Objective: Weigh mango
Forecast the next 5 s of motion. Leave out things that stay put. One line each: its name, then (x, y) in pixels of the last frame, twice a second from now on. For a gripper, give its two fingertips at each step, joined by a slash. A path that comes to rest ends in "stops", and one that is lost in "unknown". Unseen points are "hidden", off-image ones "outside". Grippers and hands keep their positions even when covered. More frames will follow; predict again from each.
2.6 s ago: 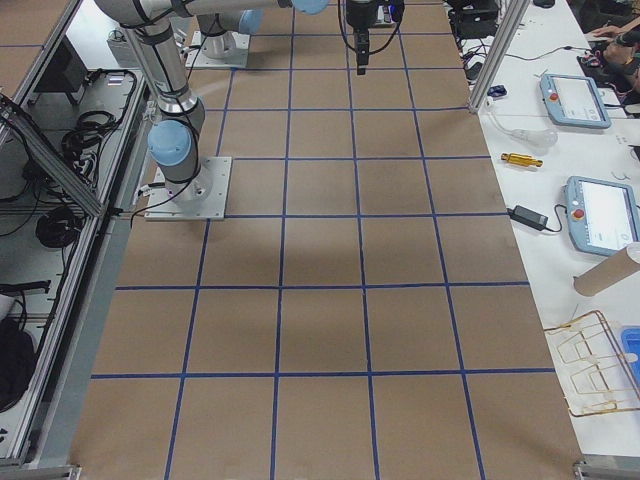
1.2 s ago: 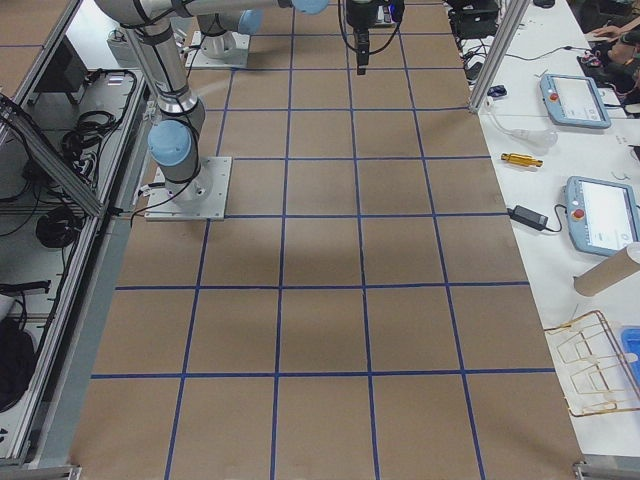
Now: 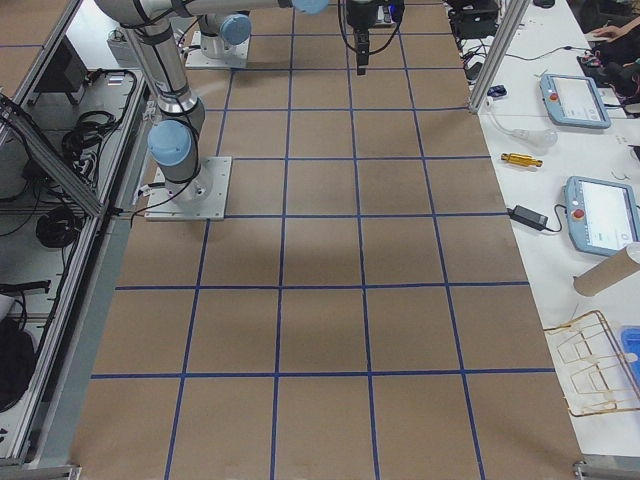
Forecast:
robot's left gripper: outside outside (375, 9)/(362, 9) (375, 11)/(362, 11) (378, 1)/(359, 2) outside outside outside outside outside outside

